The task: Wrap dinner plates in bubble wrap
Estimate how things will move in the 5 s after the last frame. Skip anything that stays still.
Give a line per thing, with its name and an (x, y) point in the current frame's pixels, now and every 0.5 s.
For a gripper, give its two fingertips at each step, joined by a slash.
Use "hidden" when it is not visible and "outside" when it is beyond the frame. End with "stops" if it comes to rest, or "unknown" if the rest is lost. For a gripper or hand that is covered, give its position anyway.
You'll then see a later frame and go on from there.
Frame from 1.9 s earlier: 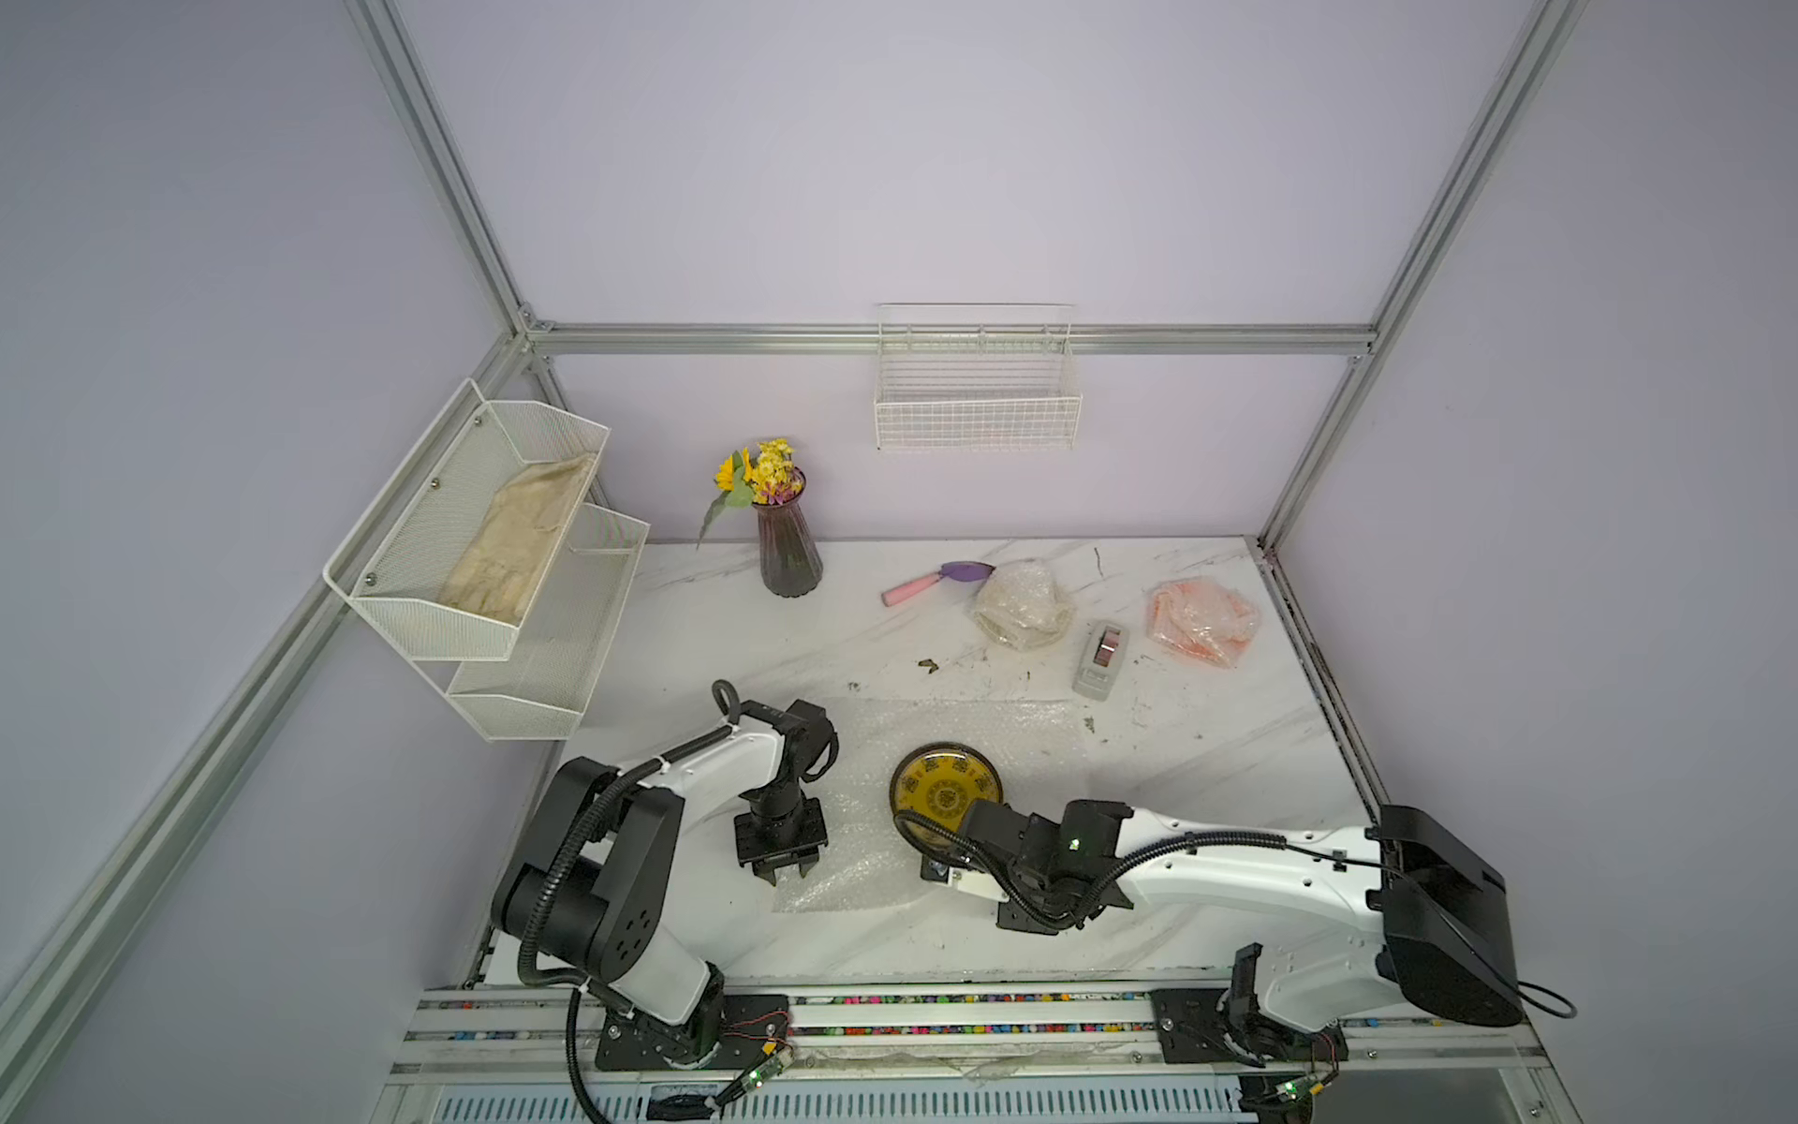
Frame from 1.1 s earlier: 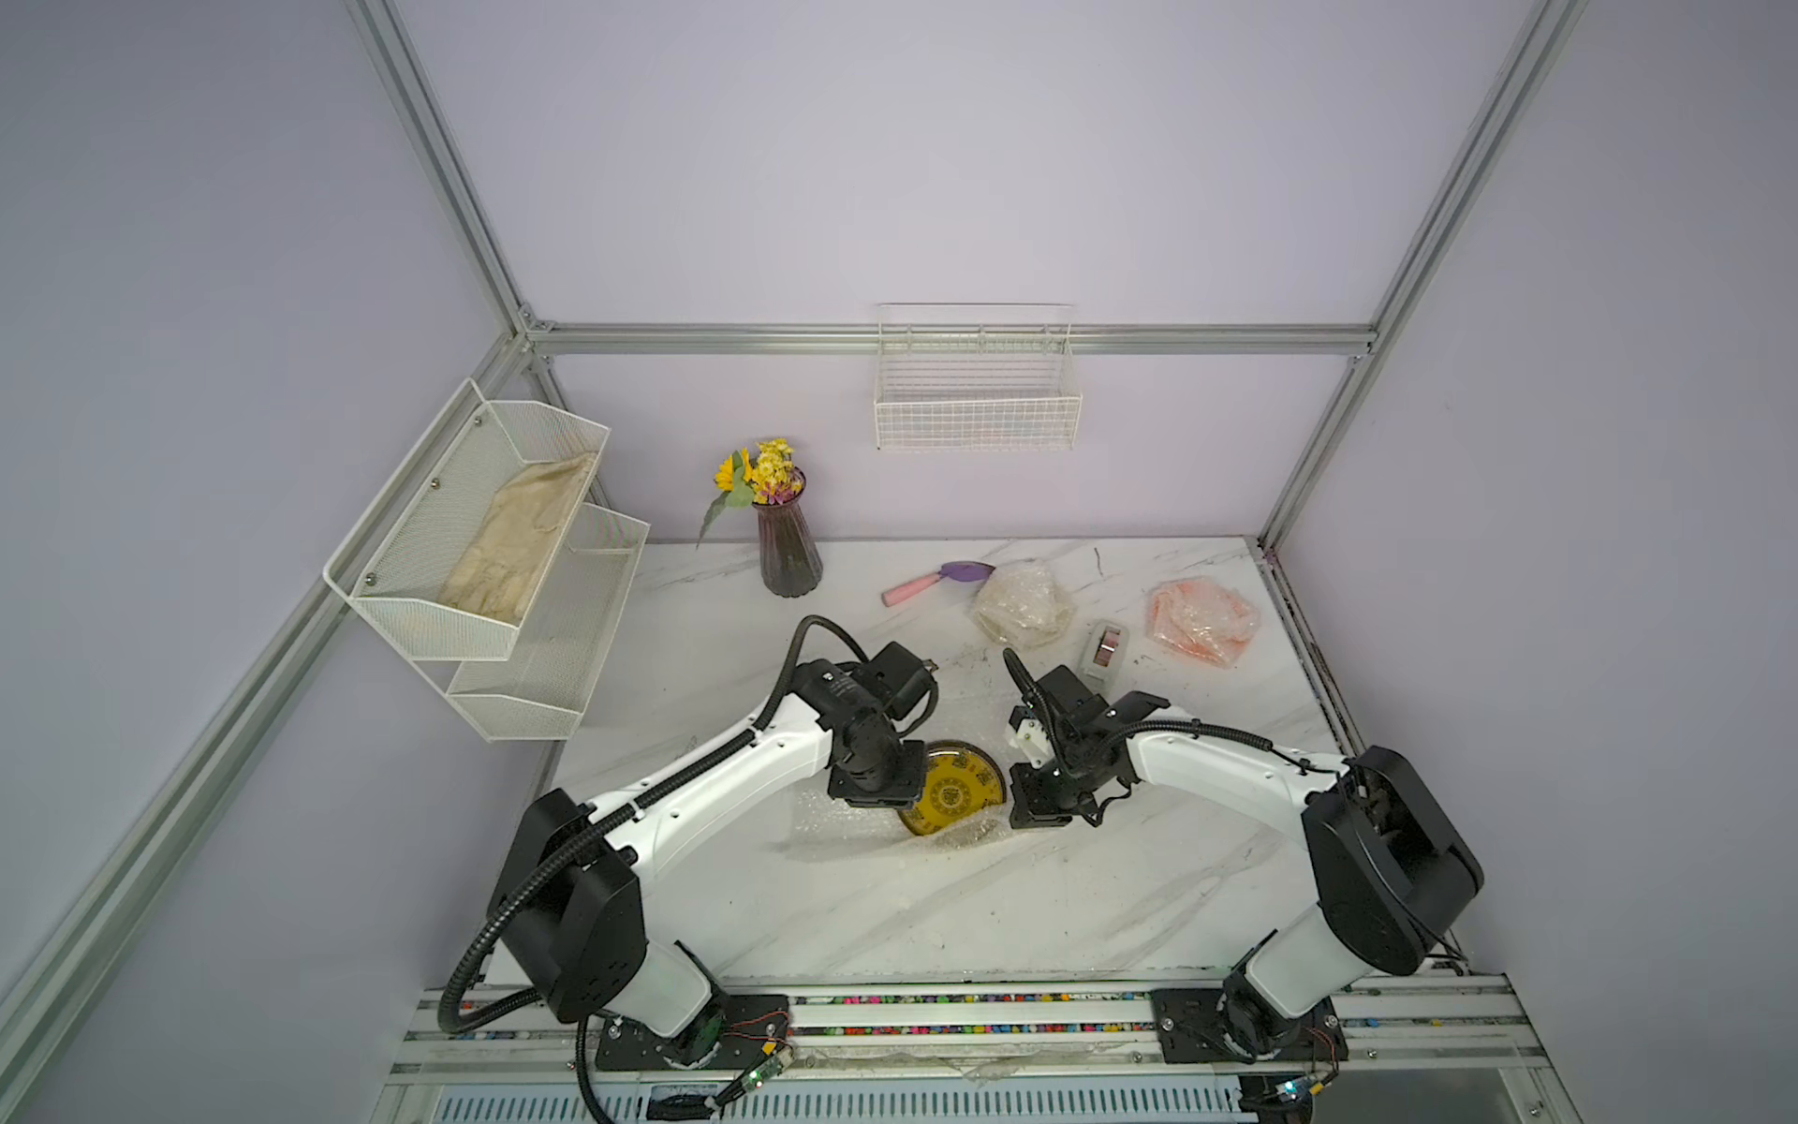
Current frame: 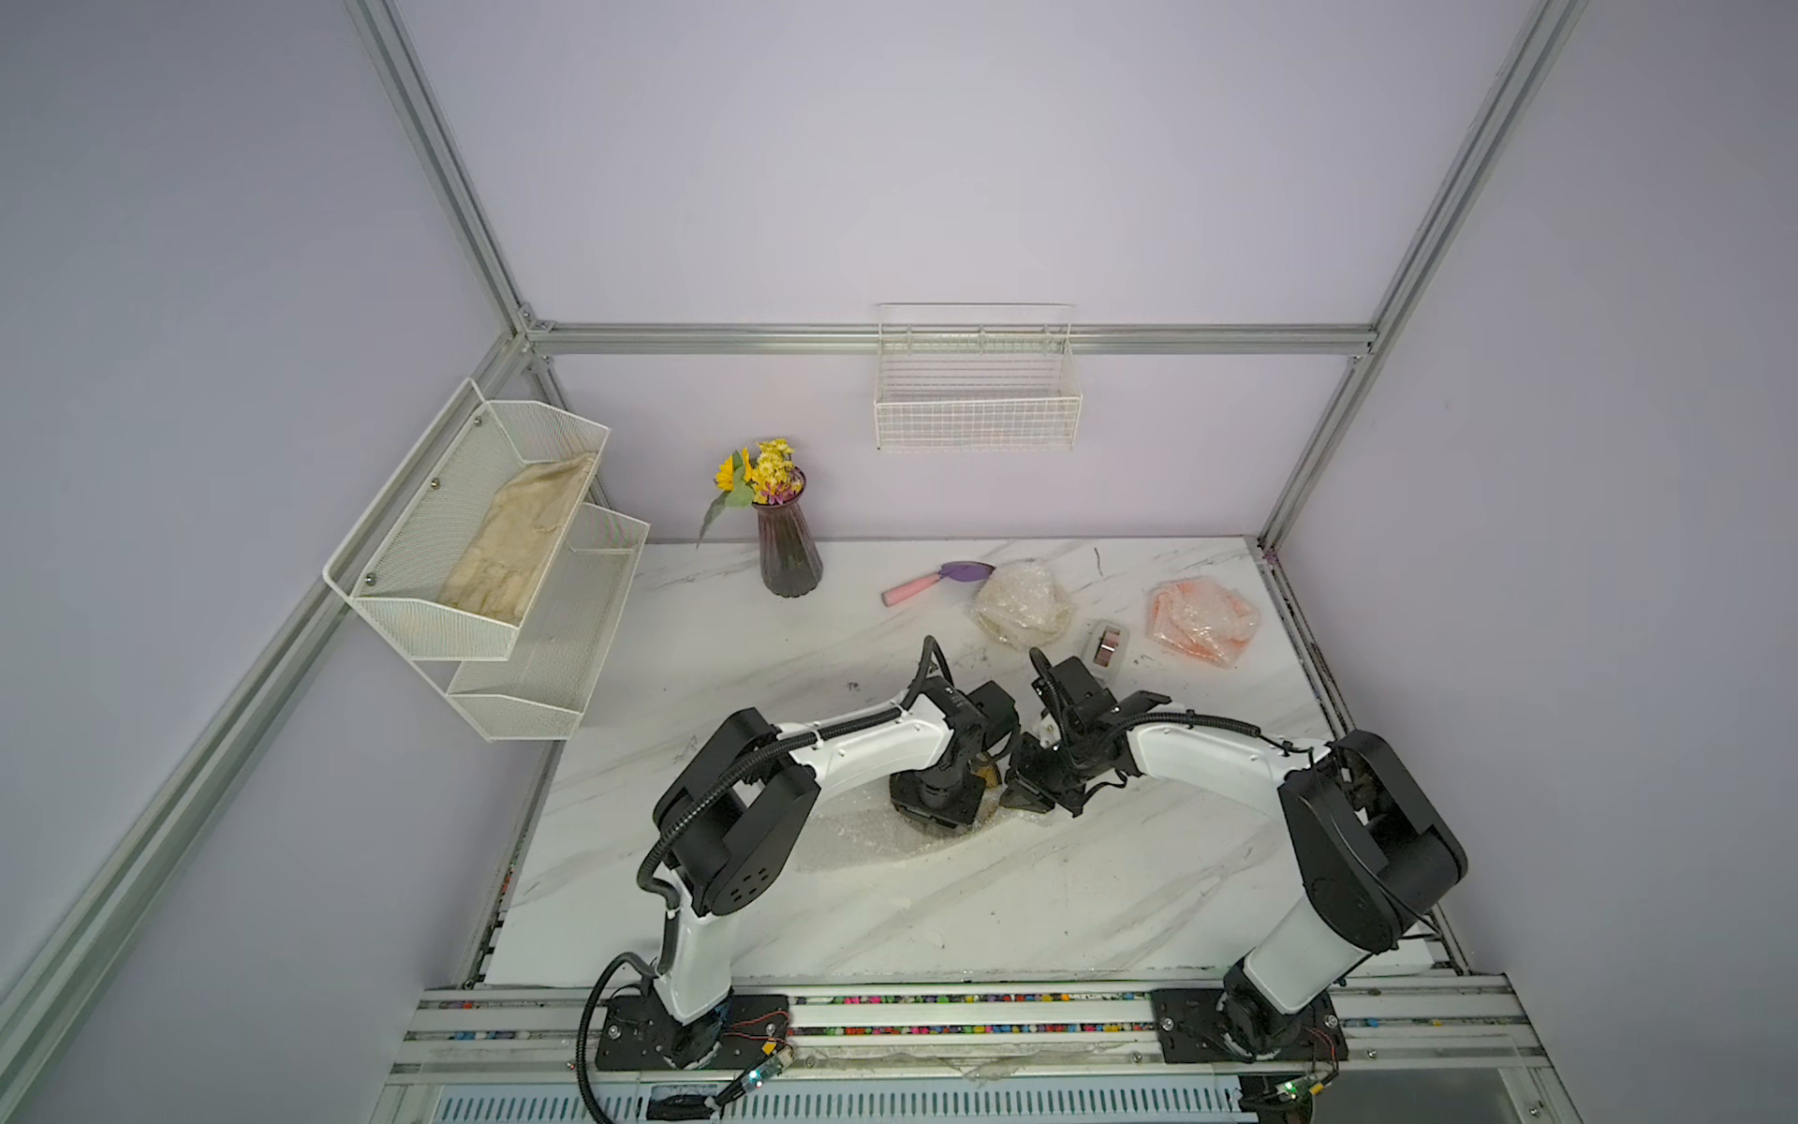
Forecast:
robot's left gripper: (933, 823)/(946, 828) (927, 820)/(939, 825) (925, 818)/(938, 824) (921, 809)/(935, 815) (945, 786)/(965, 791) (933, 786)/(952, 790) (837, 856)/(861, 853) (812, 856)/(835, 847) (798, 859)/(821, 851) (795, 859)/(818, 851) (787, 846)/(809, 839)
robot's right gripper: (1002, 801)/(1002, 801) (1023, 778)/(1033, 784) (997, 805)/(997, 805) (1005, 784)/(1005, 784) (1019, 777)/(1019, 777) (1007, 756)/(1019, 758) (975, 915)/(974, 870) (965, 877)/(965, 877) (946, 912)/(946, 887) (968, 879)/(968, 841) (966, 872)/(966, 872)

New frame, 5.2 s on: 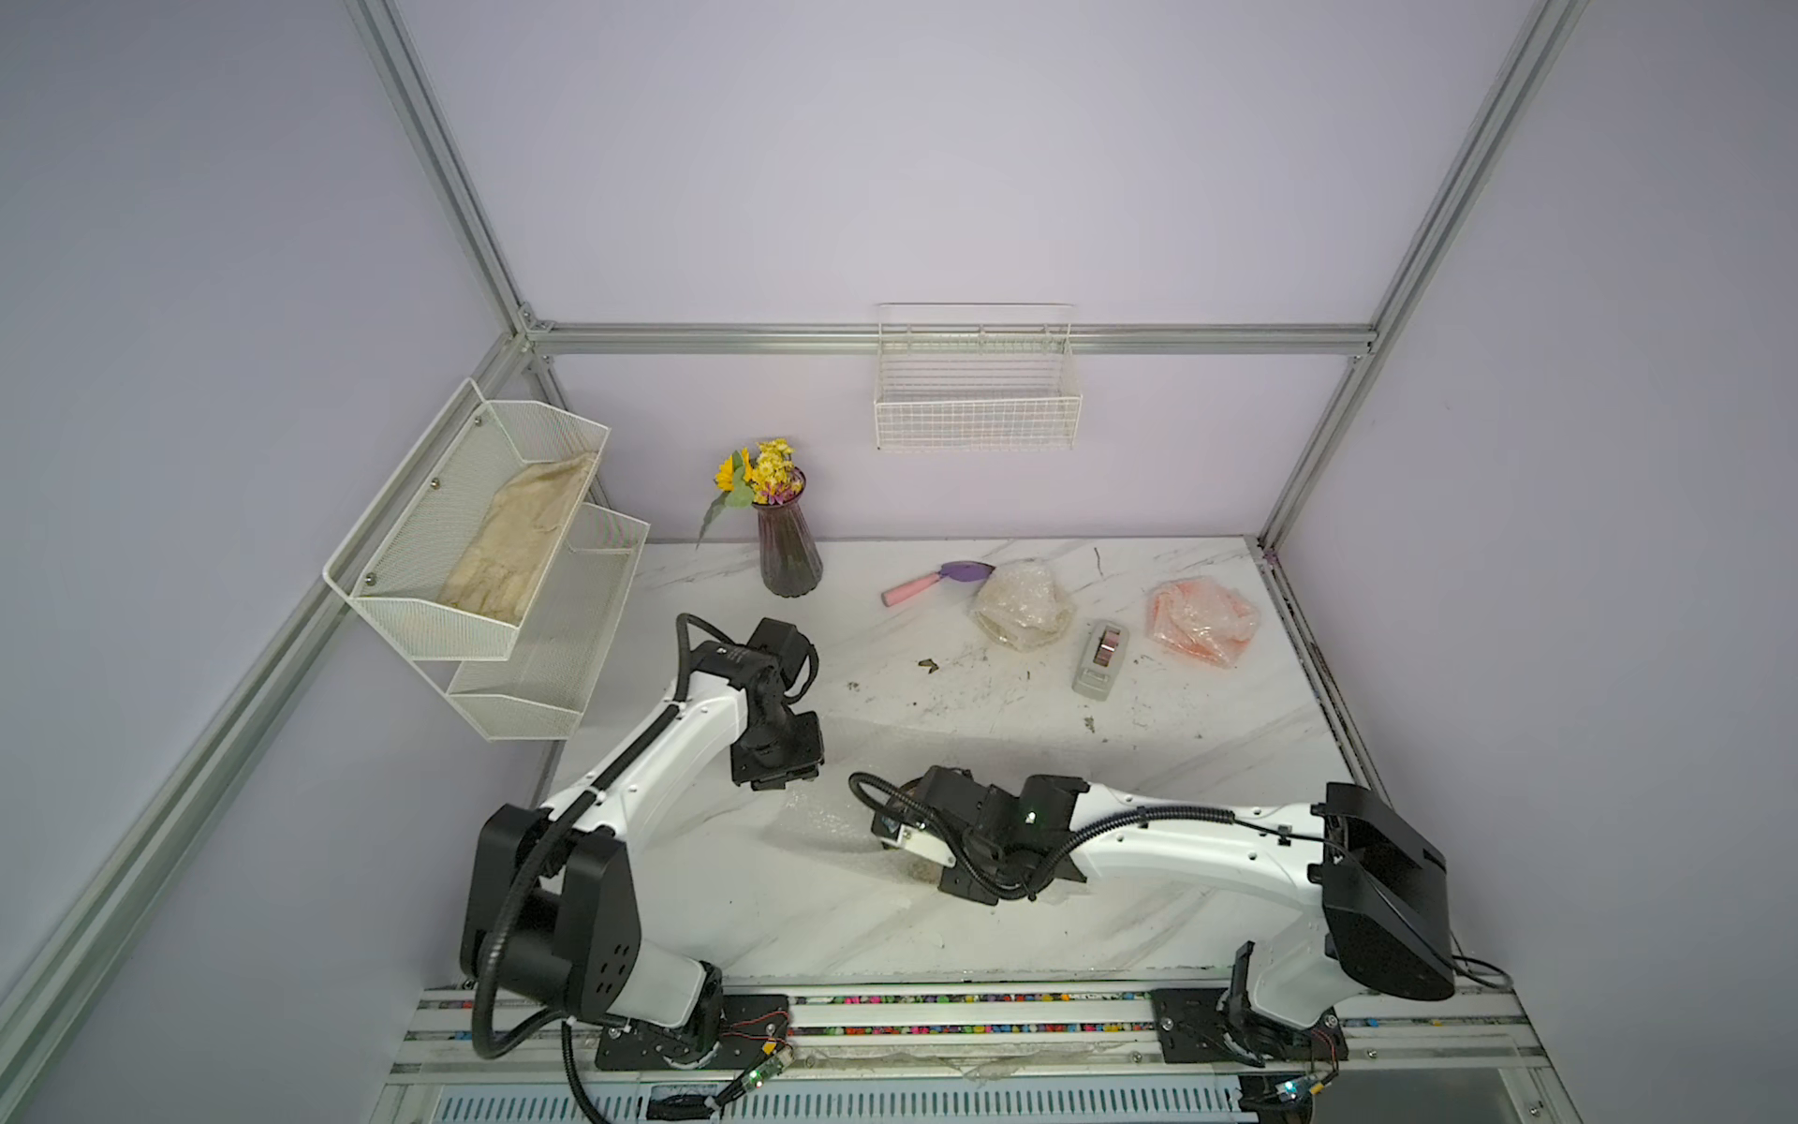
yellow patterned plate: (950, 829) (954, 794) (957, 785) (958, 783) (958, 781) (958, 781) (958, 781) (958, 781) (956, 781) (948, 786) (946, 795)
clear bubble wrap sheet: (935, 812) (952, 784) (959, 776) (961, 776) (961, 776) (961, 776) (961, 776) (954, 769) (941, 763) (928, 765) (919, 771)
robot's left gripper: (789, 784)/(812, 778) (868, 790)/(883, 788) (939, 809)/(944, 809) (939, 808)/(941, 808) (943, 811)/(952, 809) (938, 811)/(948, 808) (937, 811)/(948, 808) (938, 812)/(948, 809) (940, 810)/(946, 808) (926, 792)/(932, 790) (938, 789)/(944, 787)
robot's right gripper: (949, 853)/(949, 853) (955, 825)/(955, 825) (951, 819)/(951, 819) (956, 802)/(971, 804) (953, 799)/(963, 802) (1050, 829)/(1063, 835) (1059, 840)/(1097, 861) (1068, 841)/(1068, 841) (951, 783)/(951, 783) (937, 786)/(937, 786) (943, 798)/(943, 798)

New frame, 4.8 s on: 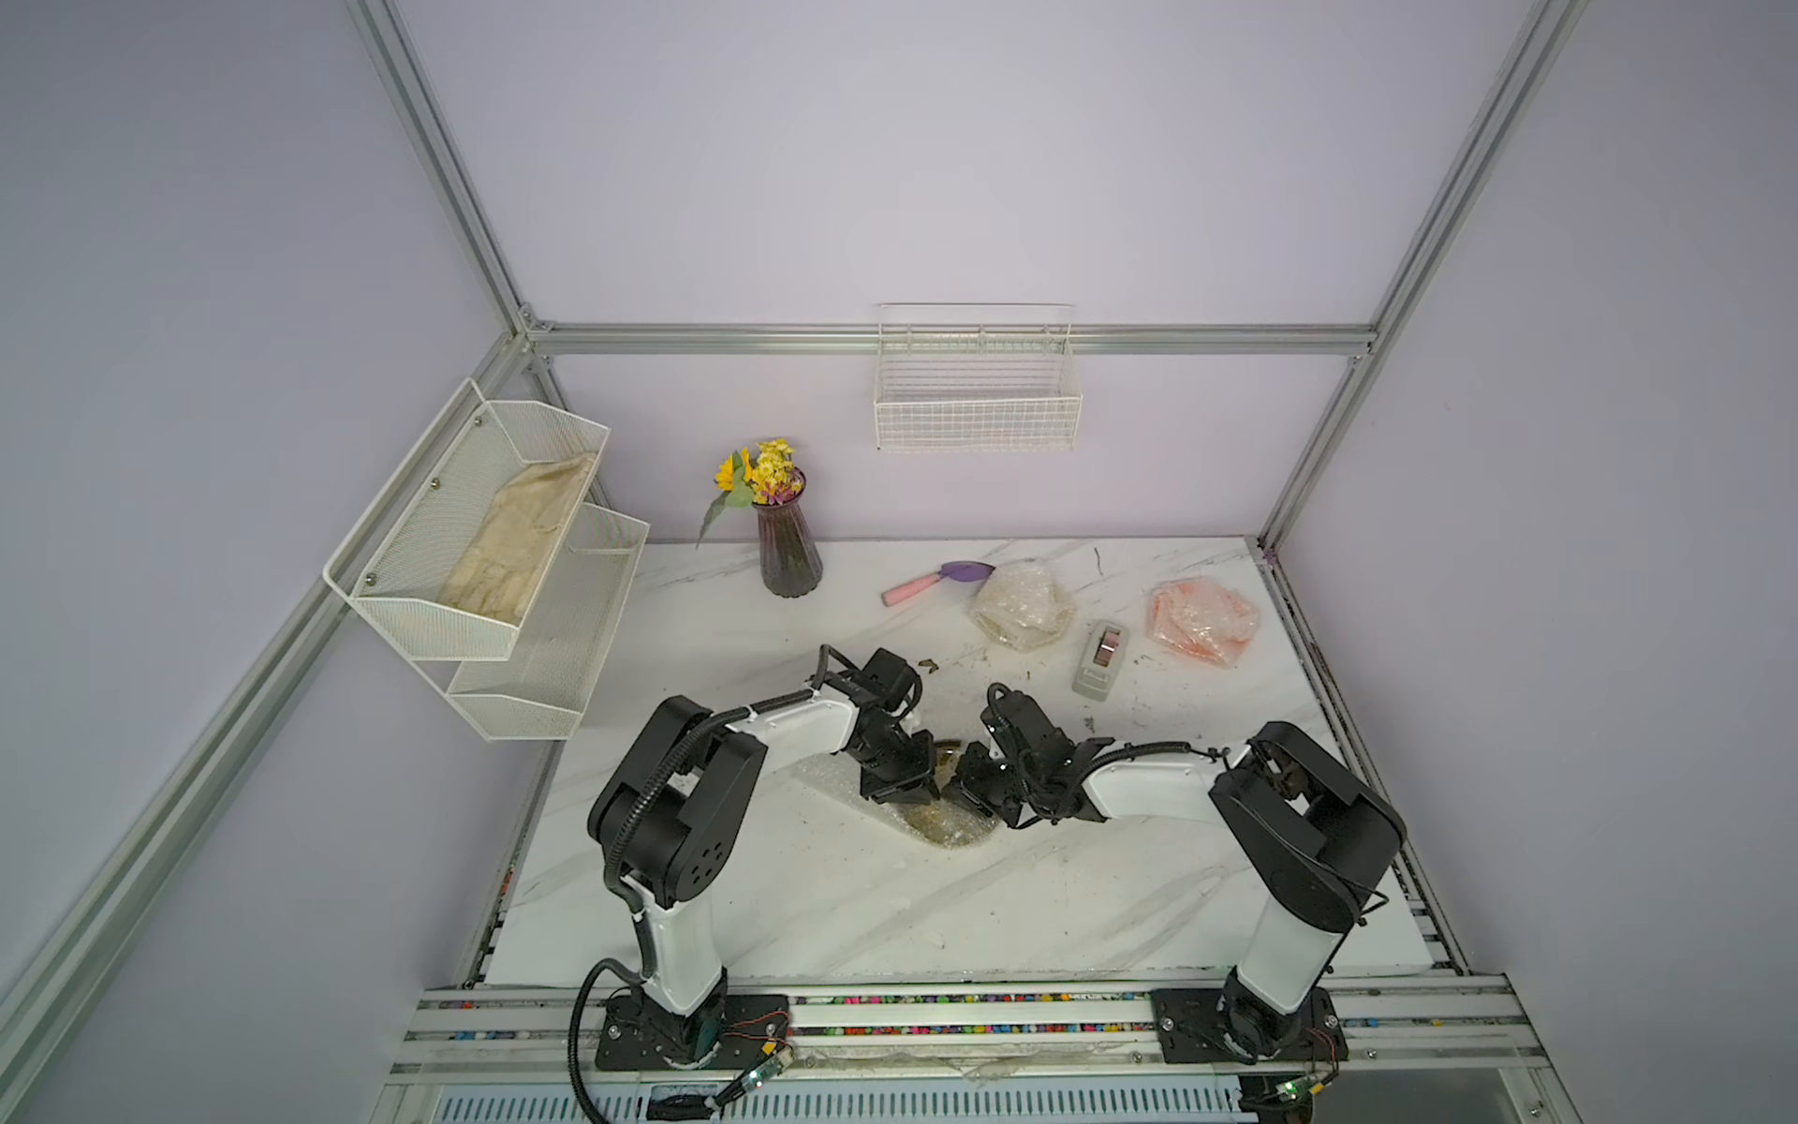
yellow patterned plate: (947, 792) (944, 798) (944, 803) (944, 808) (935, 810) (923, 812) (921, 811) (926, 810) (930, 809) (921, 809) (911, 809)
robot's left gripper: (934, 798)/(940, 796) (948, 762)/(948, 762) (951, 795)/(951, 795) (943, 796)/(943, 796) (939, 798)/(939, 798) (929, 789)/(929, 789) (927, 817)/(928, 817) (919, 844)/(919, 844) stops
robot's right gripper: (942, 797)/(942, 797) (939, 804)/(939, 804) (938, 808)/(944, 813) (981, 814)/(982, 815) (955, 854)/(955, 854) (942, 836)/(942, 836) (939, 833)/(939, 833) (995, 770)/(1020, 792) (1024, 768)/(1040, 787) (1004, 746)/(1004, 746) (922, 822)/(922, 822)

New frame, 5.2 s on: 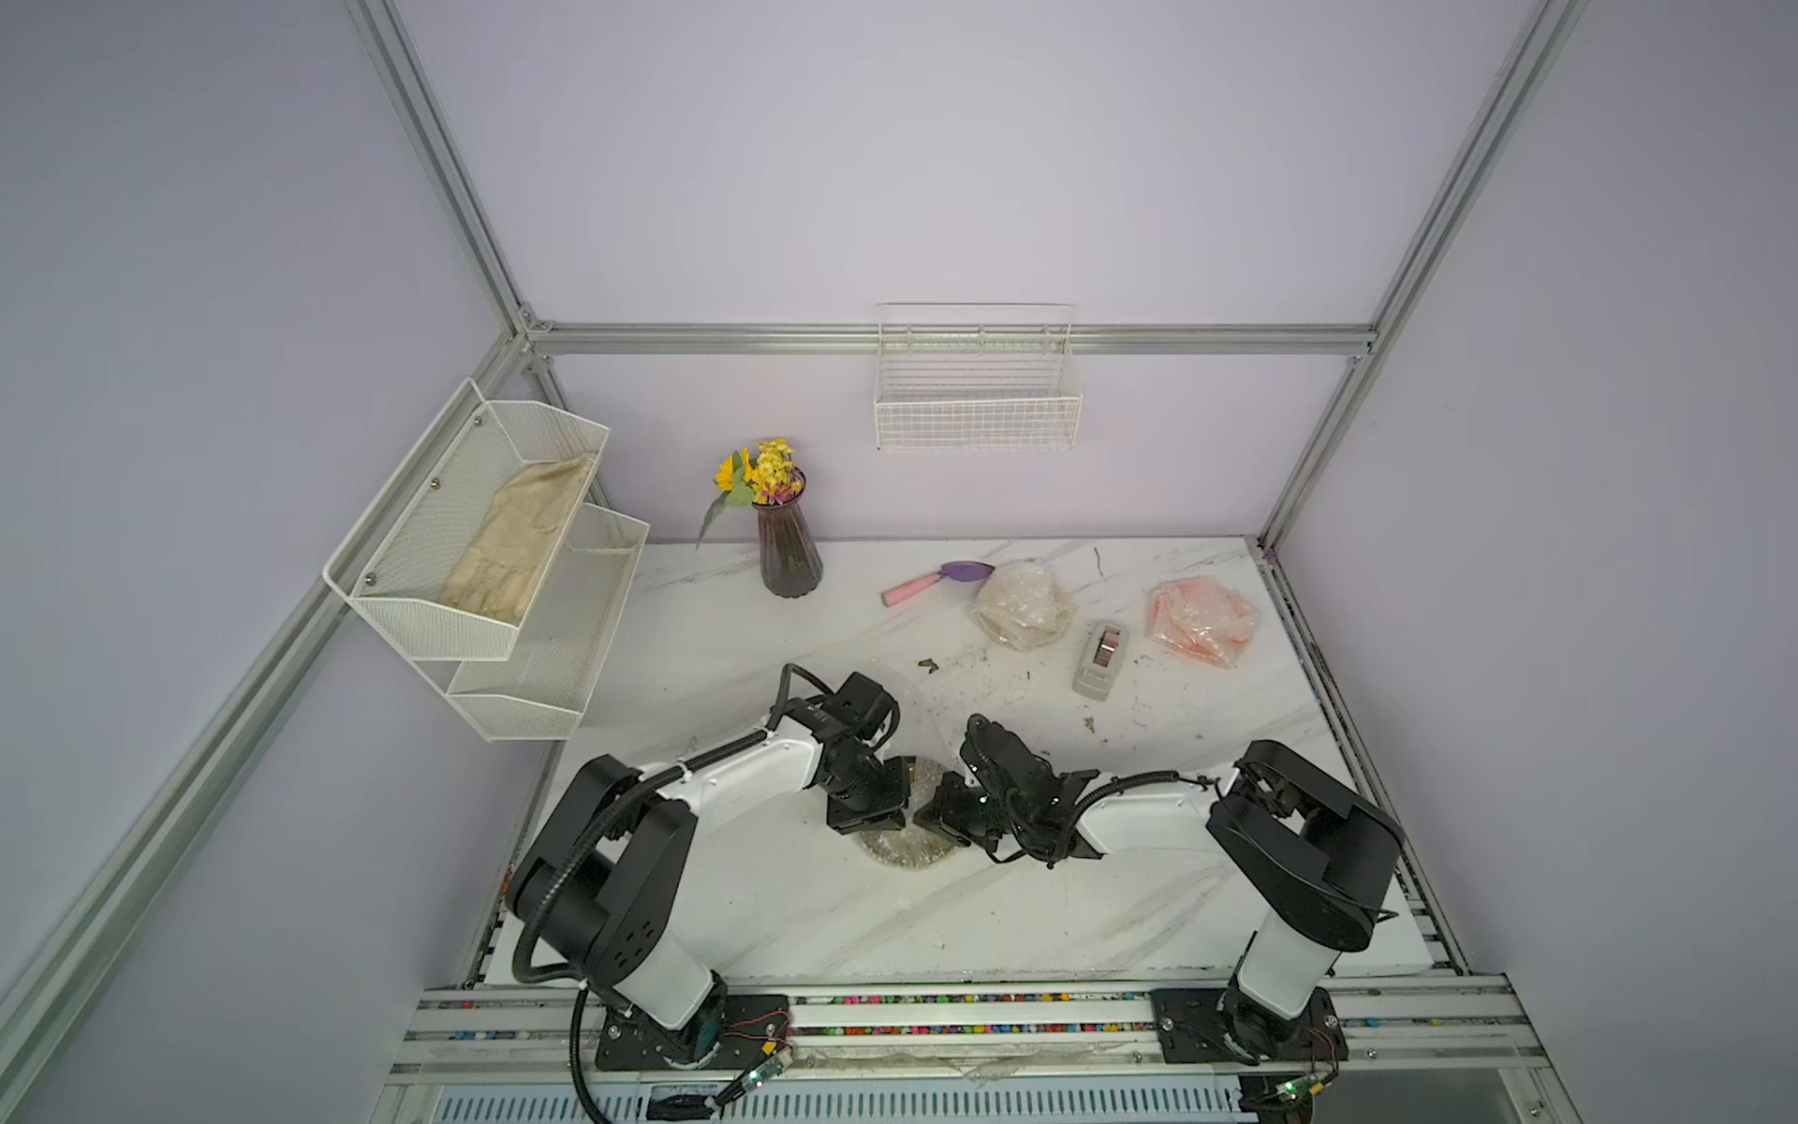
yellow patterned plate: (907, 809) (910, 813) (913, 817) (916, 824) (915, 843) (914, 862) (910, 870) (894, 844) (886, 829) stops
clear bubble wrap sheet: (907, 795) (906, 798) (905, 801) (901, 807) (884, 822) (868, 837) (858, 839) (876, 815) (886, 821) (893, 821) (902, 821)
robot's left gripper: (904, 824)/(904, 824) (911, 817)/(912, 817) (917, 829)/(917, 829) (874, 811)/(903, 804) (808, 714)/(853, 717) (782, 736)/(817, 733) (814, 751)/(814, 751) (878, 701)/(878, 701) (902, 852)/(902, 852) (909, 876)/(909, 876) (911, 876)/(911, 876)
robot's right gripper: (916, 822)/(916, 822) (923, 829)/(923, 829) (930, 824)/(930, 824) (920, 841)/(920, 841) (918, 879)/(918, 879) (921, 886)/(921, 886) (921, 884)/(921, 884) (894, 834)/(894, 834) (895, 827)/(895, 827) (916, 826)/(916, 826) (906, 813)/(906, 813)

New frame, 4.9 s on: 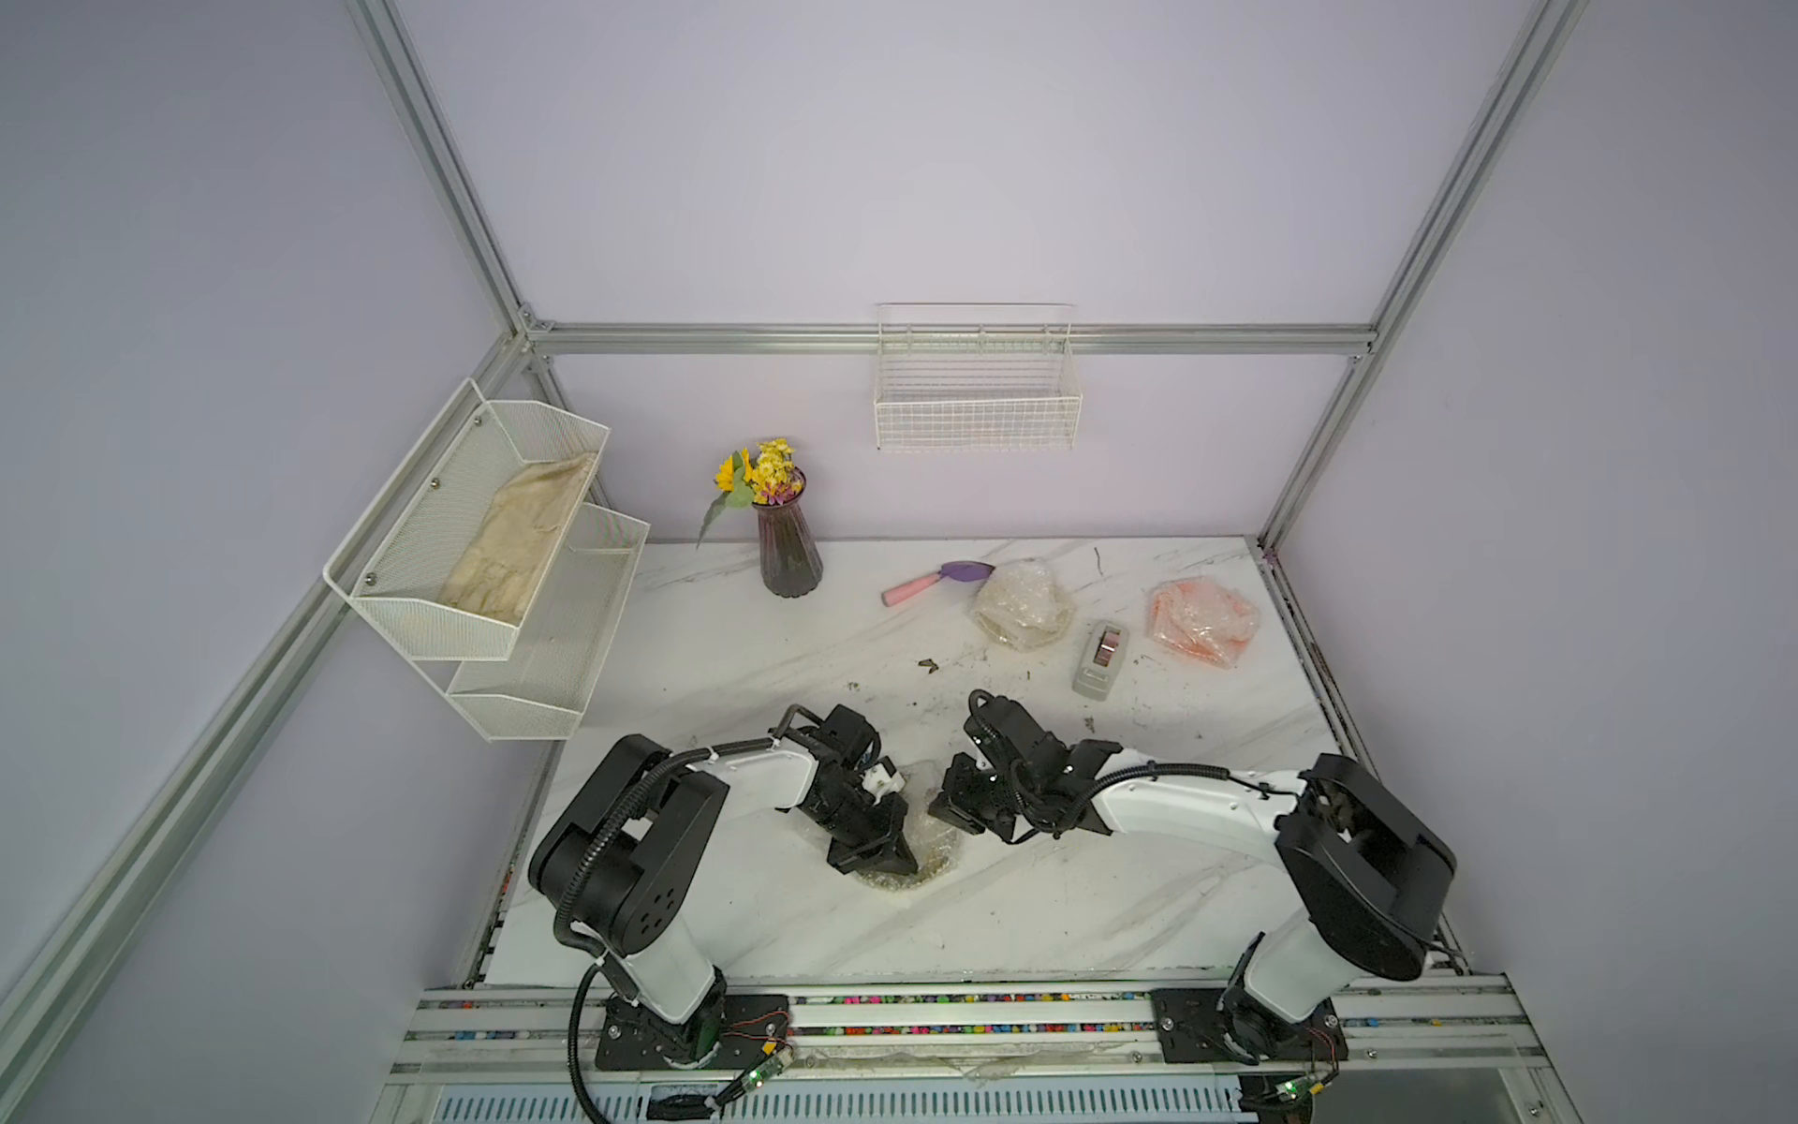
robot's left gripper: (911, 877)/(911, 877) (911, 875)/(911, 875) (911, 876)/(911, 876) (908, 877)/(908, 877) (908, 876)/(908, 876) (907, 878)/(907, 878) (908, 879)/(908, 879) (908, 878)/(908, 878) (819, 809)/(867, 796) (800, 777)/(822, 768) (882, 731)/(882, 731)
robot's right gripper: (930, 813)/(930, 813) (932, 834)/(932, 834) (902, 814)/(902, 814) (940, 837)/(940, 837) (917, 800)/(938, 813) (940, 809)/(940, 809) (981, 804)/(990, 807) (933, 842)/(933, 842) stops

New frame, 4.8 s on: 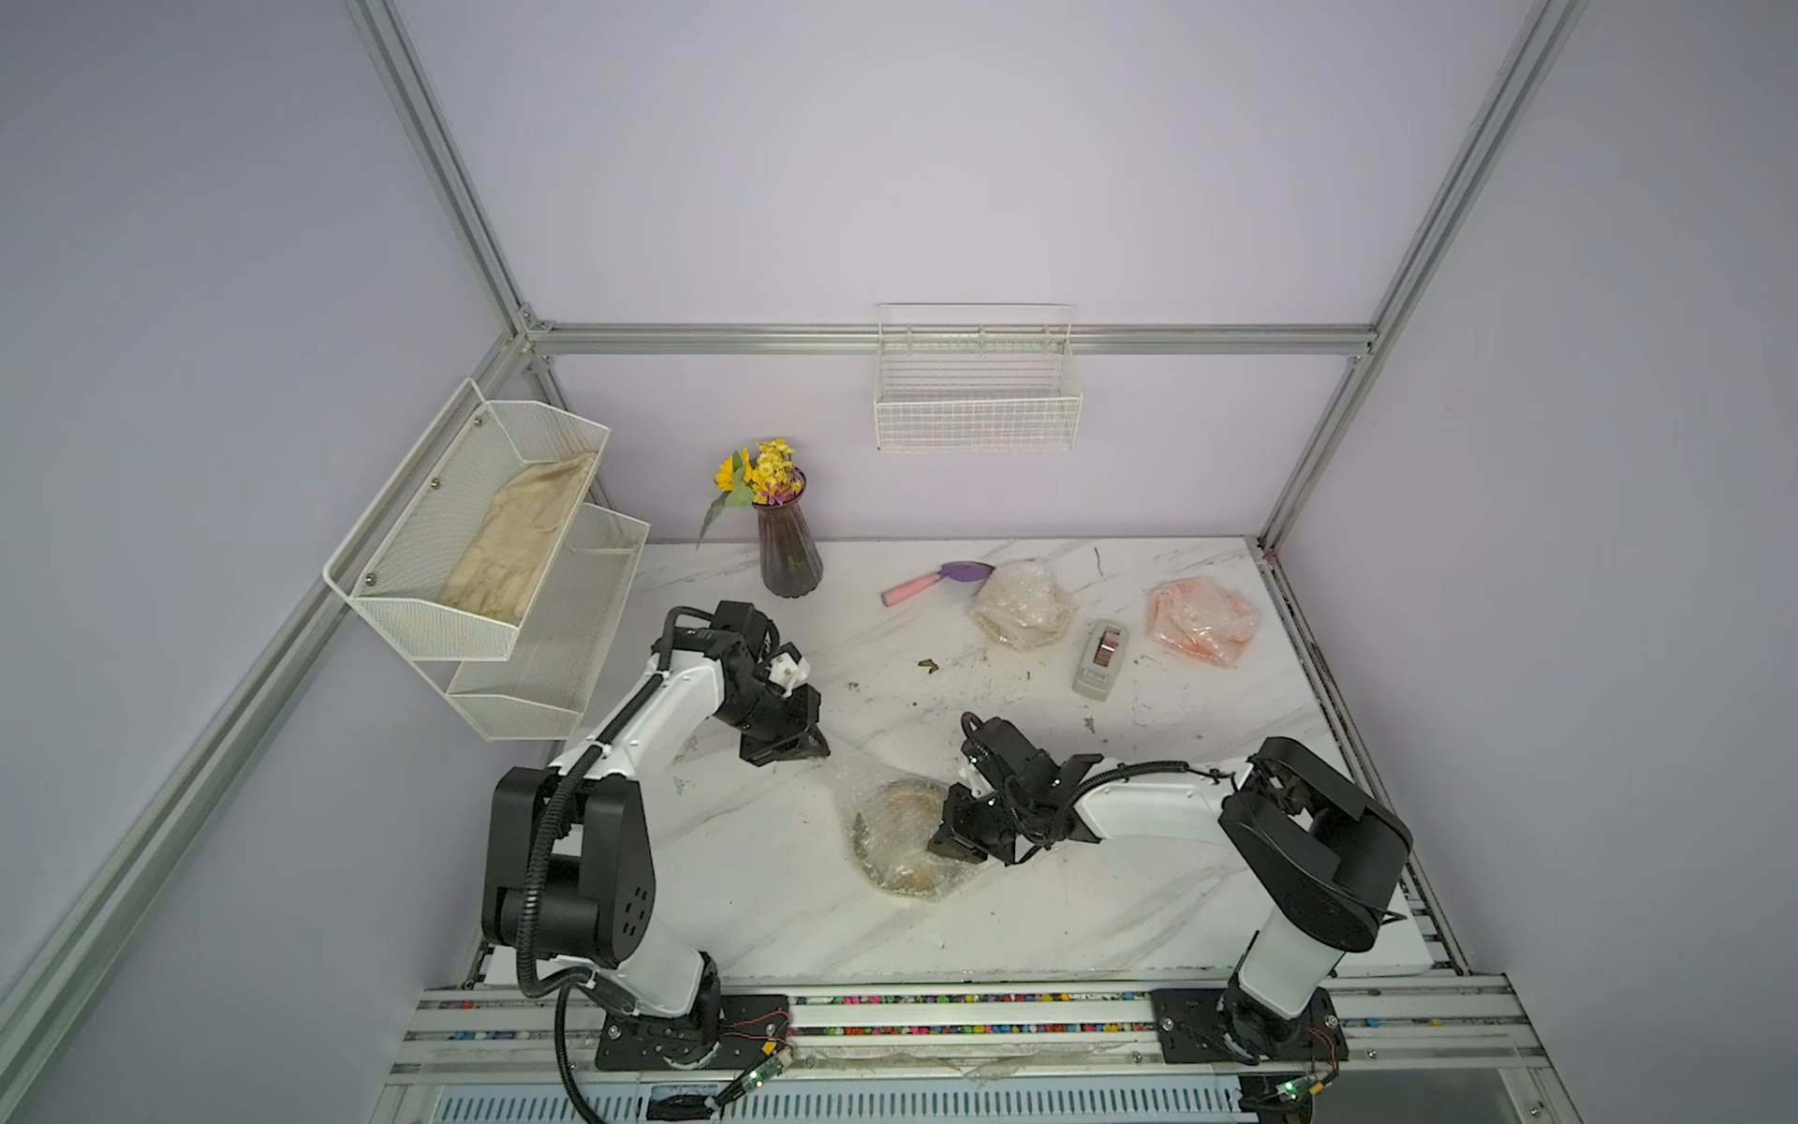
yellow patterned plate: (913, 837) (915, 836) (916, 835) (930, 835) (944, 835) (954, 836) (959, 841) (964, 846) (964, 849) (935, 846) (941, 849)
clear bubble wrap sheet: (913, 837) (915, 836) (916, 835) (930, 833) (944, 832) (954, 834) (959, 841) (964, 846) (964, 846) (935, 846) (941, 846)
robot's left gripper: (830, 751)/(830, 751) (934, 799)/(934, 799) (933, 865)/(933, 865) (948, 878)/(948, 878) (945, 875)/(953, 872) (935, 816)/(966, 808) (945, 825)/(951, 824) (944, 837)/(949, 836) (943, 840)/(948, 839) (921, 867)/(928, 865) (930, 872)/(937, 870)
robot's right gripper: (934, 851)/(934, 851) (930, 846)/(930, 846) (931, 842)/(931, 842) (967, 810)/(972, 813) (961, 829)/(961, 830) (980, 823)/(980, 823) (991, 820)/(991, 820) (941, 814)/(941, 814) (1013, 869)/(1013, 869) (945, 812)/(945, 812) (961, 771)/(961, 771)

